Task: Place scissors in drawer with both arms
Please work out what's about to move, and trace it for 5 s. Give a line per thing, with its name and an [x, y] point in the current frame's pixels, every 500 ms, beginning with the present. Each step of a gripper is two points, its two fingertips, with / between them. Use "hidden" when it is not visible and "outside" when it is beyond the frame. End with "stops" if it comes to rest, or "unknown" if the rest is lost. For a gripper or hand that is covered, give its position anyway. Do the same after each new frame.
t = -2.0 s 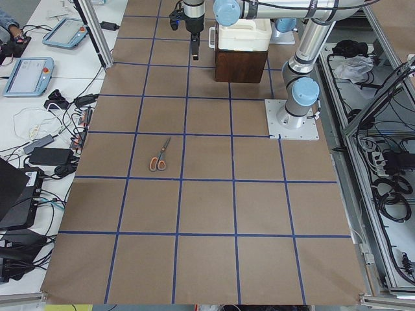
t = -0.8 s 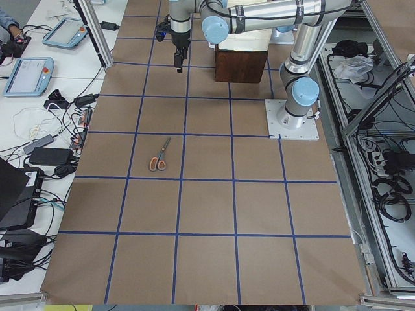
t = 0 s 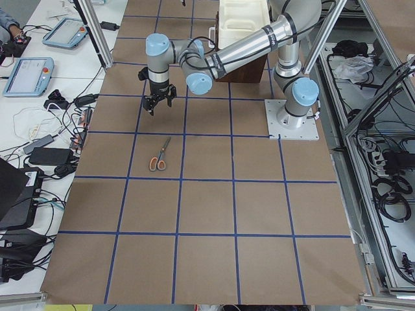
robot's left gripper: [153, 115]/[169, 107] [152, 139]/[171, 137] [155, 152]/[171, 154] [154, 154]/[169, 158] [156, 154]/[170, 158] [158, 155]/[170, 158] [159, 155]/[169, 157] [160, 154]/[168, 156] [160, 154]/[167, 156] [158, 153]/[163, 155] [157, 148]/[163, 149]
robot's right gripper: [185, 7]/[199, 1] [188, 23]/[203, 18] [190, 31]/[205, 27] [192, 37]/[207, 33] [195, 42]/[209, 37] [195, 41]/[209, 37] [197, 41]/[211, 36] [199, 41]/[212, 36] [200, 43]/[213, 38] stops

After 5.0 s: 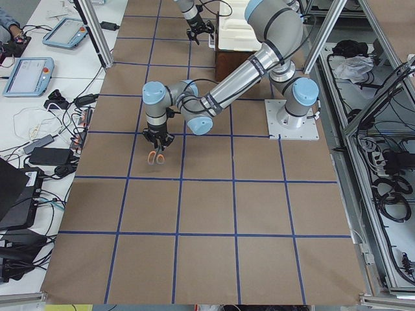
orange-handled scissors: [158, 150] [162, 132] [168, 108] [175, 85] [180, 75] [184, 68] [185, 67] stops
wooden drawer with white handle: [230, 42] [230, 42] [228, 42] [226, 42] [222, 42] [218, 42] [214, 42] [211, 42] [208, 42] [205, 42] [202, 42]
robot's left gripper: [157, 147]/[163, 149] [161, 130]/[167, 131] [165, 104]/[172, 105] [171, 84]/[177, 85] [176, 74]/[183, 75] [181, 68]/[188, 68] [182, 67]/[188, 67] stops
robot's right gripper: [201, 45]/[214, 40] [199, 46]/[213, 41] [197, 46]/[211, 41] [192, 46]/[206, 41] [189, 46]/[203, 41] [184, 47]/[198, 43] [180, 46]/[194, 42] [177, 46]/[191, 41] [174, 45]/[188, 41] [172, 44]/[186, 40] [170, 44]/[184, 40]

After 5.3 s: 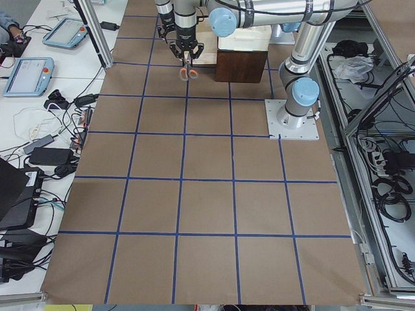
orange-handled scissors: [188, 66] [188, 66] [189, 66] [188, 64] [188, 52] [188, 42] [190, 35] [193, 34] [195, 33] [195, 35] [197, 37]
robot's left gripper: [185, 66]/[191, 66] [185, 66]/[191, 66] [185, 66]/[191, 66] [184, 64]/[191, 64] [181, 51]/[188, 51] [187, 41]/[192, 41] [187, 35]/[192, 35] [188, 33]/[194, 33] [192, 33]/[198, 33] [192, 35]/[197, 35] [194, 38]/[199, 38]
robot's right gripper: [169, 44]/[183, 40] [167, 45]/[181, 41] [167, 42]/[181, 38] [169, 29]/[183, 25] [171, 9]/[183, 1] outside outside outside stops

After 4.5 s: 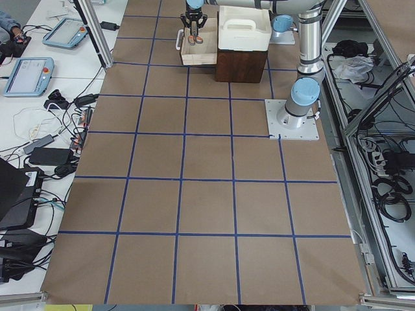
orange-handled scissors: [195, 35] [197, 37] [198, 39] [199, 41] [200, 41] [201, 41] [202, 42] [202, 45] stops
robot's left gripper: [192, 35]/[197, 35] [194, 38]/[199, 38] [196, 40]/[201, 40] [196, 41]/[201, 41] [197, 43]/[202, 42] [198, 42]/[203, 42] [199, 41]/[204, 41] [200, 41]/[206, 41] [199, 37]/[209, 36] [191, 31]/[203, 30] [176, 44]/[191, 41]

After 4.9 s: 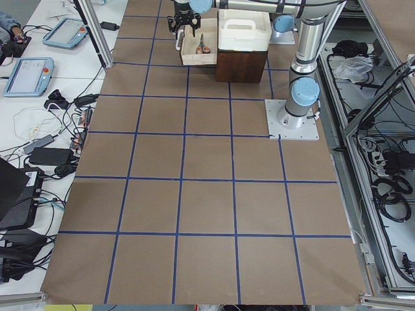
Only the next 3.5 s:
robot's left gripper: [178, 39]/[193, 37] [177, 50]/[193, 43] [182, 54]/[191, 42] [191, 49]/[191, 35] [203, 49]/[200, 36] [201, 49]/[199, 36] stops

